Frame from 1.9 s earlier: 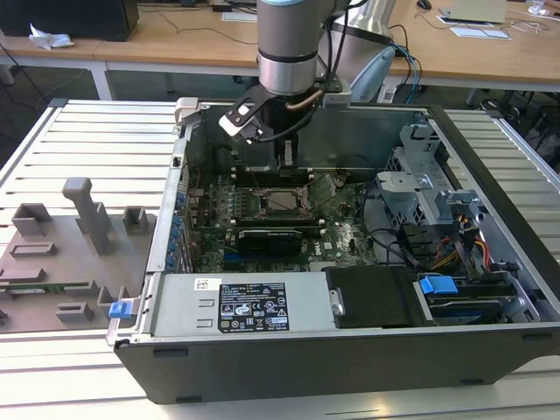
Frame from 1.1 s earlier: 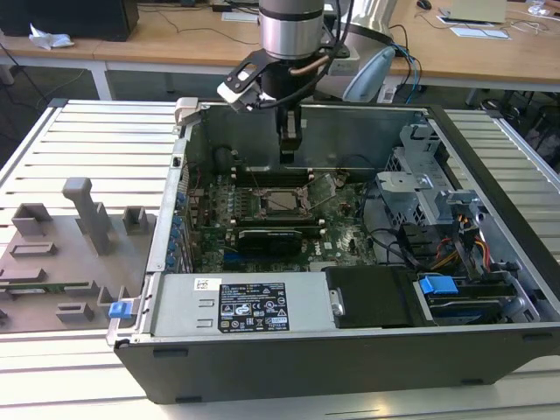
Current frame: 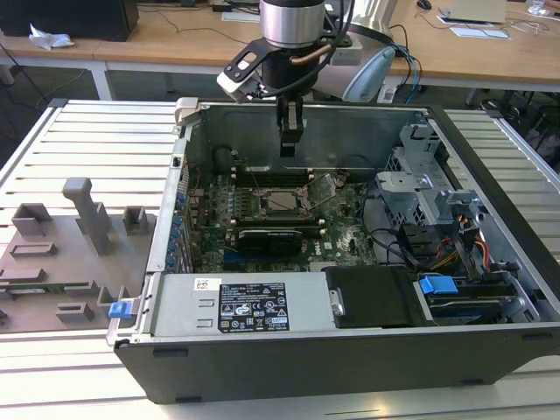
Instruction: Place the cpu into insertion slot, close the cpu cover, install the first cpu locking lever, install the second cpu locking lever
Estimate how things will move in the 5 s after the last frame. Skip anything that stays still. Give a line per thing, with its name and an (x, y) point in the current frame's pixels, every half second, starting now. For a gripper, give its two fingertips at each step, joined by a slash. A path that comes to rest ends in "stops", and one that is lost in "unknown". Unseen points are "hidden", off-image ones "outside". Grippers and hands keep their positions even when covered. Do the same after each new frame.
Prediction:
gripper: (287, 156)/(287, 156) (287, 156)/(287, 156) (290, 156)/(290, 156) (314, 156)/(314, 156) (348, 156)/(348, 156) (364, 156)/(364, 156) (369, 156)/(369, 155) (370, 158)/(370, 157) (367, 164)/(367, 164) (361, 166)/(361, 166) (358, 168)/(357, 167)

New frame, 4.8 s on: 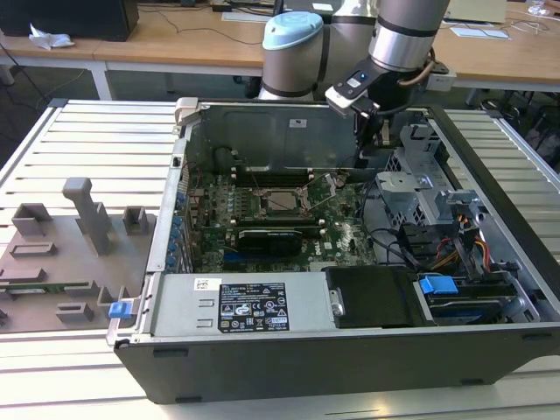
metal CPU socket cover: (318, 192) (318, 192) (317, 191) (316, 190) (313, 189) (310, 187) (305, 186) (296, 187) (290, 189) (287, 192) (284, 196)
gripper: (359, 167)/(359, 167) (352, 171)/(352, 171) (345, 178)/(345, 178) (340, 184)/(340, 184) (332, 184)/(331, 184) (328, 184)/(328, 184) (320, 184)/(320, 184) (311, 184)/(311, 184) (304, 184)/(304, 184) (296, 188)/(296, 187) (277, 192)/(277, 192)

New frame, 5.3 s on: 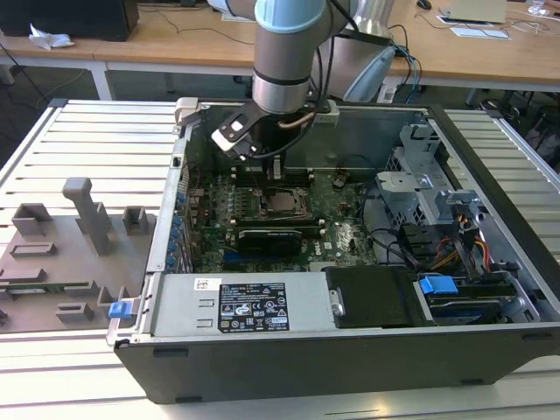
gripper: (268, 195)/(268, 194) (261, 197)/(261, 197) (262, 197)/(262, 197) (269, 197)/(269, 197) (283, 198)/(283, 198) (296, 198)/(296, 198) (292, 193)/(292, 193) (274, 197)/(274, 197) (262, 198)/(262, 198) stops

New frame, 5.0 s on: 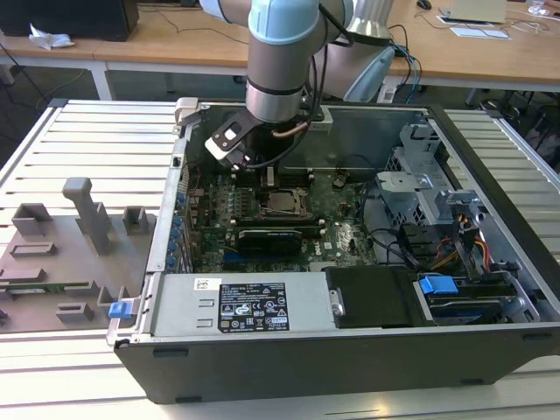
gripper: (262, 199)/(262, 199) (262, 196)/(262, 196) (262, 199)/(262, 199) (262, 201)/(262, 200) (270, 201)/(270, 200) (284, 200)/(284, 200) (287, 194)/(287, 194) (275, 194)/(275, 194) (264, 197)/(264, 196) stops

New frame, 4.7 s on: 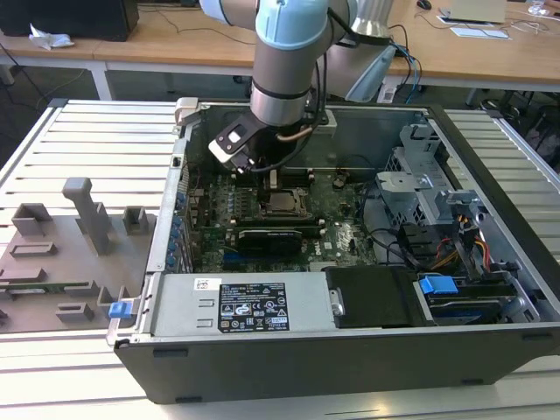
gripper: (263, 200)/(263, 200) (265, 201)/(265, 201) (276, 200)/(276, 200) (285, 198)/(285, 198) (287, 190)/(286, 190) (287, 186)/(287, 186) (287, 183)/(287, 182) (288, 174)/(288, 174) (289, 167)/(289, 167) (289, 164)/(289, 164) (290, 161)/(290, 161)

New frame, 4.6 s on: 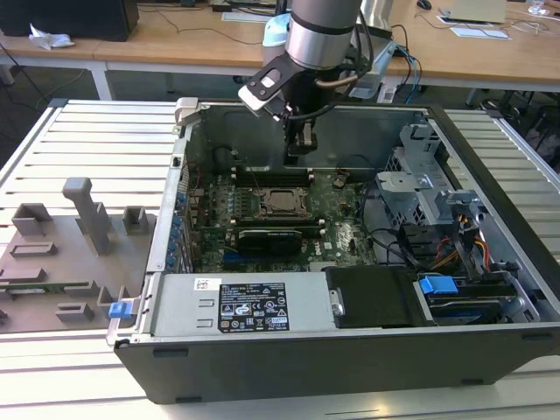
gripper: (290, 164)/(289, 163) (290, 161)/(290, 160) (290, 157)/(290, 157) (290, 155)/(290, 155) (291, 149)/(291, 149) stops

